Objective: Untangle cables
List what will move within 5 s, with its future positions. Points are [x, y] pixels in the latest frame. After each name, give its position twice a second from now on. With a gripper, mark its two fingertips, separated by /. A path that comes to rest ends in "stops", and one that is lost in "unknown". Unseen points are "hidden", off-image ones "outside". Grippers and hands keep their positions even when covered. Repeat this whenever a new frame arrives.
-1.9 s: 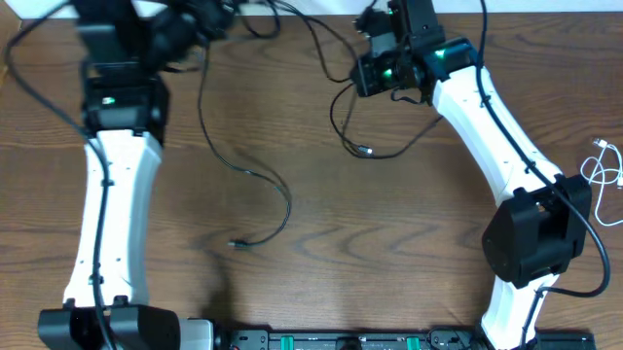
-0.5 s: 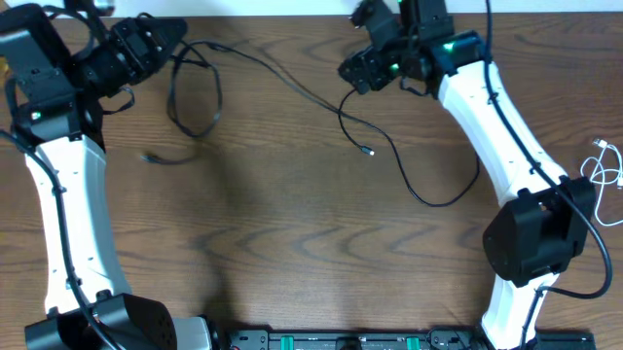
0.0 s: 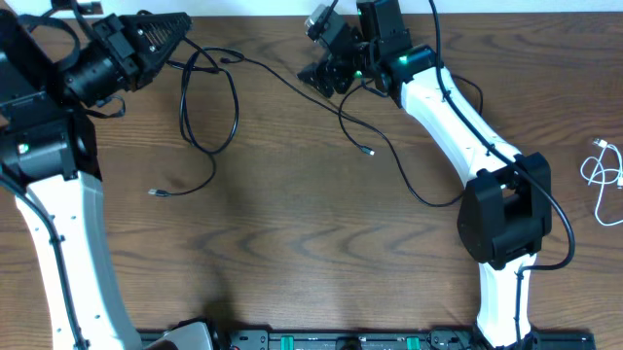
long black cable: [380, 126] [382, 126] [387, 126] [389, 117] [391, 100] [395, 95] [398, 100] [406, 113] [410, 119] stops
short black cable: [202, 119] [223, 134] [241, 132] [215, 130] [172, 117] [165, 111] [153, 113] [133, 124] [138, 132] [159, 138] [181, 144]
robot's left gripper: [186, 21]/[186, 20] [201, 25]/[201, 24] [222, 32]/[222, 31] [203, 18]/[204, 18] [136, 61]/[137, 60] [116, 79]/[118, 78] [81, 88]/[83, 86] [66, 95]/[68, 93] [104, 48]/[106, 47] [173, 39]/[175, 39] [186, 73]/[187, 72]
robot's right gripper: [298, 75]/[317, 47] [266, 92]/[279, 63] [257, 86]/[264, 72] [312, 90]/[312, 90] [404, 82]/[404, 82] [455, 78]/[455, 78] [476, 85]/[476, 85] [463, 87]/[463, 87] [405, 87]/[446, 77] [364, 73]/[392, 56] [346, 67]/[376, 59]

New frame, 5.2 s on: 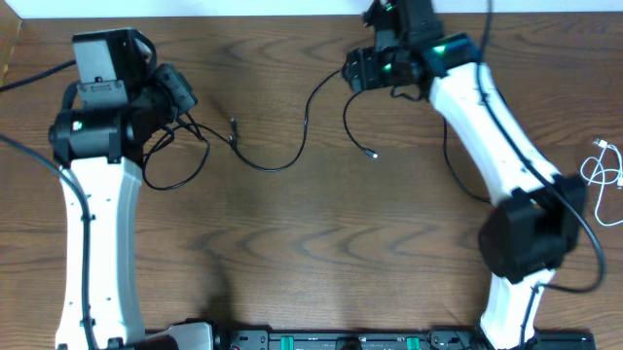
short black cable: [190, 146] [225, 134] [228, 127] [224, 121] [248, 105] [281, 88] [343, 62] [418, 36] [479, 24] [574, 70] [579, 73]
robot's left gripper: [182, 90]/[183, 89] [225, 79]/[226, 78] [214, 70]/[215, 69] [192, 70]/[192, 68] [170, 61]/[171, 59] [125, 57]/[126, 55] [174, 70]/[181, 63] [200, 84]/[241, 62] stops
robot's right gripper: [340, 75]/[371, 70] [296, 98]/[316, 85] [260, 115]/[280, 110] [239, 115]/[263, 116] [298, 123]/[298, 123] [386, 101]/[386, 101] [378, 67]/[378, 67] outside outside outside outside

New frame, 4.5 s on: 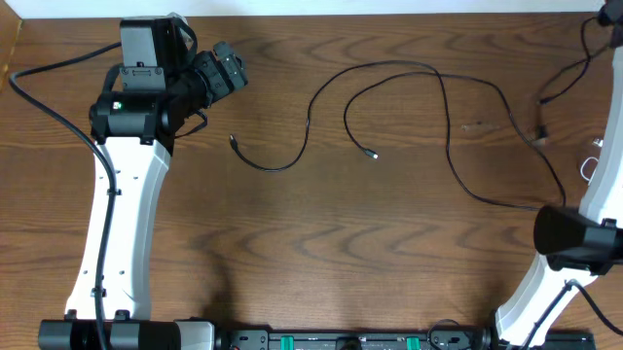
short black cable: [574, 70] [579, 73] [583, 76] stops
robot's left gripper: [200, 85]/[241, 63] [199, 86]/[241, 63] [199, 89]/[241, 66] [198, 89]/[240, 66] [197, 85]/[242, 71] [197, 87]/[242, 73] [197, 89]/[242, 76] [201, 97]/[245, 83] [201, 100]/[246, 87] [201, 101]/[246, 87] [206, 105]/[249, 91]
robot's right gripper: outside outside outside [600, 56]/outside [515, 42]/[566, 42] [484, 92]/[526, 84] [484, 114]/[524, 104] [475, 128]/[511, 119] [459, 131]/[491, 122] [476, 98]/[516, 85] [483, 111]/[519, 99]

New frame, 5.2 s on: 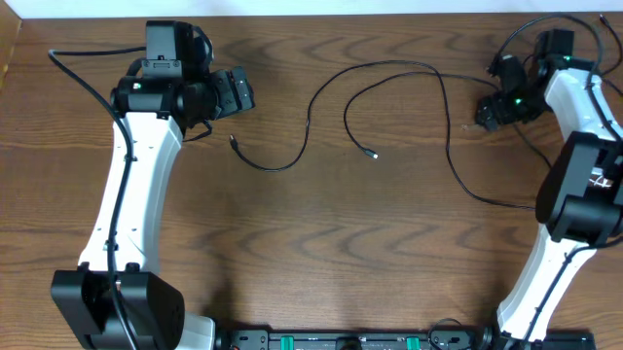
long black cable: [414, 121] [402, 121] [379, 125] [370, 129] [369, 130] [369, 130] [369, 130] [371, 130] [375, 135] [372, 148] [366, 148]
robot's left gripper: [208, 105]/[251, 91] [210, 99]/[253, 86] [210, 99]/[253, 86] [215, 103]/[257, 91] [238, 100]/[262, 98] [260, 103]/[275, 103] [270, 101]/[285, 102] [270, 102]/[284, 103] [290, 114]/[304, 116] [332, 133]/[344, 135] [344, 142]/[352, 142]
robot's right gripper: [476, 120]/[508, 109] [437, 118]/[462, 109] [407, 120]/[430, 113] [402, 126]/[412, 125] [405, 127]/[412, 127] [405, 127]/[412, 127] [405, 128]/[412, 127] [405, 128]/[412, 127] [406, 130]/[412, 130] [380, 127]/[395, 127] [364, 119]/[381, 121]

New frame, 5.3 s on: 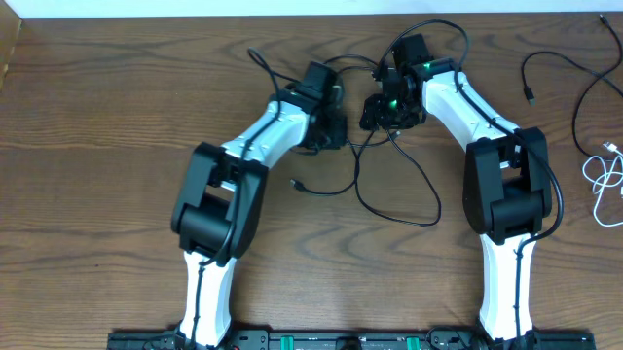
long black cable: [363, 147] [355, 145] [347, 143] [340, 140] stops
robot's left gripper: [332, 140]/[339, 140] [313, 117]/[319, 116] [259, 93]/[266, 91] [249, 102]/[255, 100] [271, 126]/[277, 124] [272, 124]/[278, 122] [271, 122]/[276, 120] [273, 126]/[277, 124] [274, 127]/[278, 126] stops
robot's right gripper: [361, 125]/[380, 124] [349, 132]/[381, 121] [337, 141]/[368, 115] [317, 144]/[346, 113] [360, 122]/[398, 105] [412, 83]/[438, 80] [433, 81]/[437, 80] [432, 86]/[435, 86] [431, 90]/[433, 90] [426, 94]/[429, 94] [426, 96]/[428, 95]

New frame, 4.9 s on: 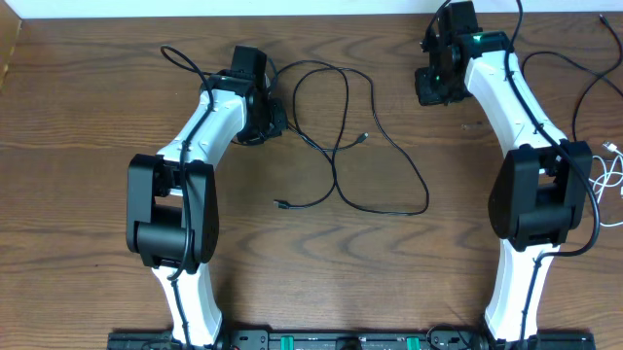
long black cable: [340, 140] [340, 140] [340, 140] [342, 140] [349, 142] [351, 147] [349, 149] [344, 150] [340, 147] [351, 137] [401, 116]
robot's left gripper: [274, 131]/[278, 130] [274, 131]/[278, 130] [275, 132]/[279, 131] [294, 138]/[297, 137] [319, 136]/[322, 135] [347, 145]/[350, 144] [334, 144]/[336, 143] [296, 145]/[298, 144] [246, 134]/[248, 133] stops
robot's right gripper: [426, 96]/[428, 95] [426, 95]/[428, 95] [420, 104]/[422, 104] [396, 112]/[398, 112] [372, 123]/[374, 122] [357, 132]/[374, 128] [347, 138]/[368, 132] [339, 137]/[361, 129] [330, 143]/[352, 134] [346, 138]/[346, 138] [394, 78]/[394, 78]

